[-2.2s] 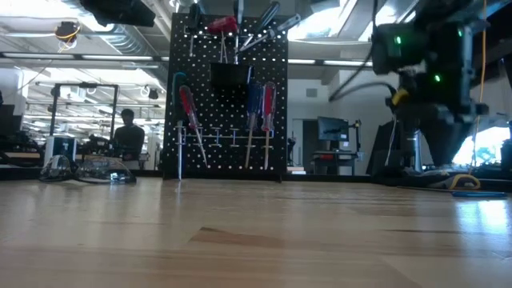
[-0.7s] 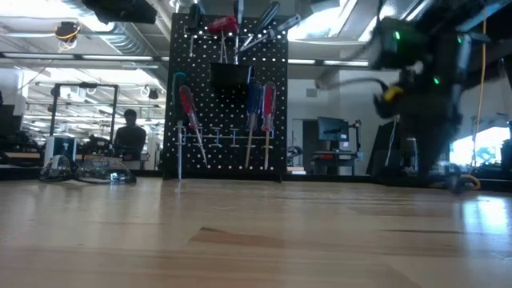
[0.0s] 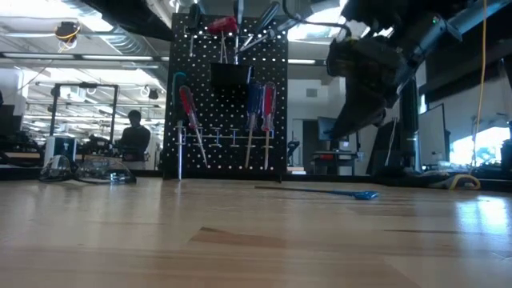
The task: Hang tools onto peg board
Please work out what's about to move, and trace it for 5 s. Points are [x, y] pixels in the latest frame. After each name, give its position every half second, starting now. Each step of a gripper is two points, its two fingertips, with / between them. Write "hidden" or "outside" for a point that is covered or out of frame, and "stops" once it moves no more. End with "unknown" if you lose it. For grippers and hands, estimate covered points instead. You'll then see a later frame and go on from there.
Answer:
blue-handled hex key: [318, 193] [318, 193] [316, 193] [313, 193] [302, 195] [292, 196] [286, 198] [286, 198] [285, 197] [289, 144] [266, 37]
robot's left gripper: [173, 38]/[171, 35] [182, 52]/[179, 51] [181, 57]/[180, 54] [180, 83]/[180, 80] [192, 94]/[190, 91] [217, 137]/[211, 136] [280, 161]/[281, 162] [323, 194]/[328, 195] [312, 205]/[313, 205] [307, 175]/[307, 175] [295, 40]/[295, 40]
robot's right gripper: [331, 135]/[332, 136] [342, 181]/[340, 184] [338, 192]/[338, 192] [341, 210]/[342, 210] [319, 188]/[319, 188] [301, 167]/[301, 167] [373, 82]/[373, 83] [377, 52]/[377, 54] stops

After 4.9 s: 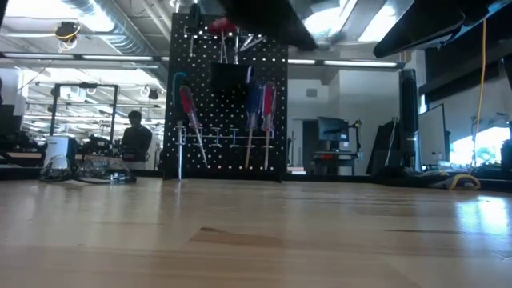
blue-handled hex key: [284, 44] [194, 10] hidden [204, 6] [199, 14] [206, 30] [205, 37] [204, 38] [201, 43] [199, 47] [200, 48]
robot's left gripper: [309, 54]/[309, 54] outside outside outside outside [207, 16]/[207, 16] [207, 23]/[207, 23] [208, 25]/[208, 25] [205, 30]/[205, 30] [202, 39]/[202, 39] [202, 42]/[202, 42]
robot's right gripper: [377, 52]/[377, 53] [368, 60]/[368, 62] [340, 96]/[342, 97] [339, 98]/[340, 99] [338, 99]/[340, 100] [339, 93]/[341, 94] stops

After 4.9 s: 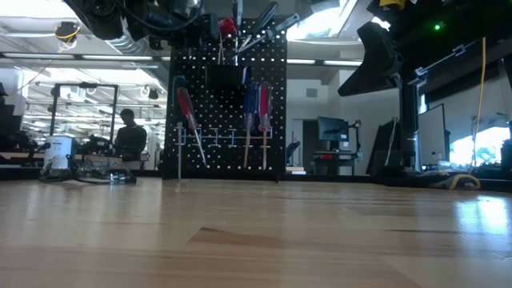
clear safety glasses: [88, 170] [88, 170] [88, 170] [88, 170] [88, 170] [88, 170] [88, 170] [88, 170] [130, 115] [169, 57] [188, 22]
robot's left gripper: [202, 41]/[202, 41] [202, 45]/[204, 45] [202, 45]/[209, 46] [200, 32]/[207, 33] [187, 22]/[195, 19] [108, 104]/[105, 98] [103, 141]/[101, 145] [101, 165]/[102, 167] [130, 147]/[130, 147] outside outside
robot's right gripper: [339, 93]/[341, 93] [339, 92]/[341, 93] [339, 92]/[341, 93] [339, 96]/[340, 96] [337, 96]/[339, 97] [332, 94]/[333, 95] [331, 93]/[332, 94] [331, 93]/[332, 95] [331, 92]/[332, 94] [286, 26]/[287, 29] outside

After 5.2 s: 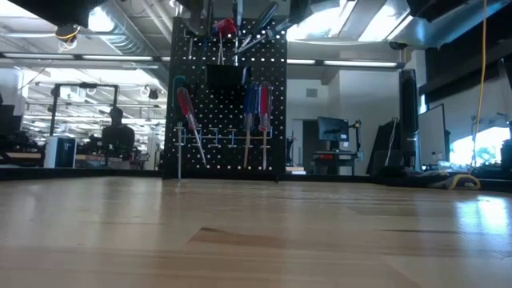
clear safety glasses: [195, 8] [197, 12] [200, 17] [197, 21] [193, 25] [189, 30] [186, 26] [187, 24] [186, 26] [202, 46] [218, 67]
robot's left gripper: outside outside outside outside outside outside outside outside outside [167, 23]/[154, 11] [150, 79]/[140, 71]
robot's right gripper: outside outside [265, 9]/[266, 9] [278, 15]/[286, 16] outside/[247, 20] [240, 2]/[246, 21] outside/[213, 9] [189, 0]/[191, 3] [187, 2]/[189, 5] outside [209, 37]/[209, 38]

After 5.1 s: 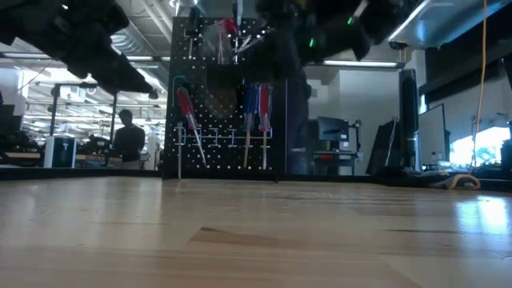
clear safety glasses: [221, 71] [221, 93] [218, 111] [214, 117] [214, 117] [211, 114] [198, 98] [189, 71] [186, 49] [183, 46] [185, 57]
robot's left gripper: [150, 88]/[143, 81] [162, 93]/[160, 93] [164, 98]/[163, 97] [164, 98]/[163, 97] [164, 98]/[163, 97] [164, 98]/[163, 97] [164, 98]/[164, 97] [171, 75]/[171, 72] [176, 63]/[170, 50] [191, 62]/[188, 47] [179, 47]/[181, 40]
robot's right gripper: [217, 69]/[218, 70] [227, 108]/[228, 107] [221, 123]/[221, 121] [214, 124]/[215, 122] [213, 120]/[214, 118] [215, 124]/[216, 122] [196, 113]/[196, 112] [192, 71]/[192, 70] [184, 49]/[184, 49] [180, 36]/[181, 37] [183, 47]/[184, 48]

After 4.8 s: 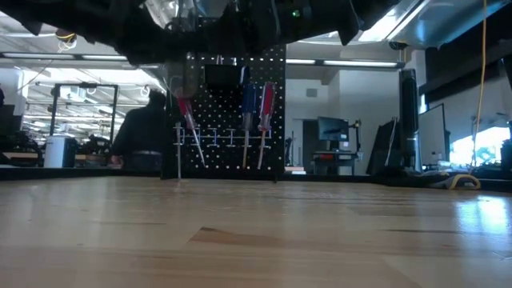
clear safety glasses: [182, 50] [190, 68] [198, 87] [205, 103] [206, 112] [209, 113] [205, 113] [186, 98] [181, 92] [180, 86] [178, 78]
robot's left gripper: [184, 58]/[186, 51] [156, 82]/[155, 77] [142, 114]/[137, 109] [144, 113]/[138, 111] [145, 114]/[140, 113] [145, 114]/[140, 113] [145, 114]/[140, 112] [156, 89]/[155, 86] [162, 87]/[159, 82] [166, 85]/[162, 79] [175, 81]/[173, 75]
robot's right gripper: [182, 42]/[182, 43] [189, 57]/[190, 58] [200, 91]/[201, 92] [203, 105]/[204, 106] [201, 109]/[203, 109] [207, 115]/[209, 115] [204, 118]/[205, 117] [186, 104]/[187, 104] [180, 97]/[181, 97] [180, 91]/[182, 90] [177, 83]/[178, 83]

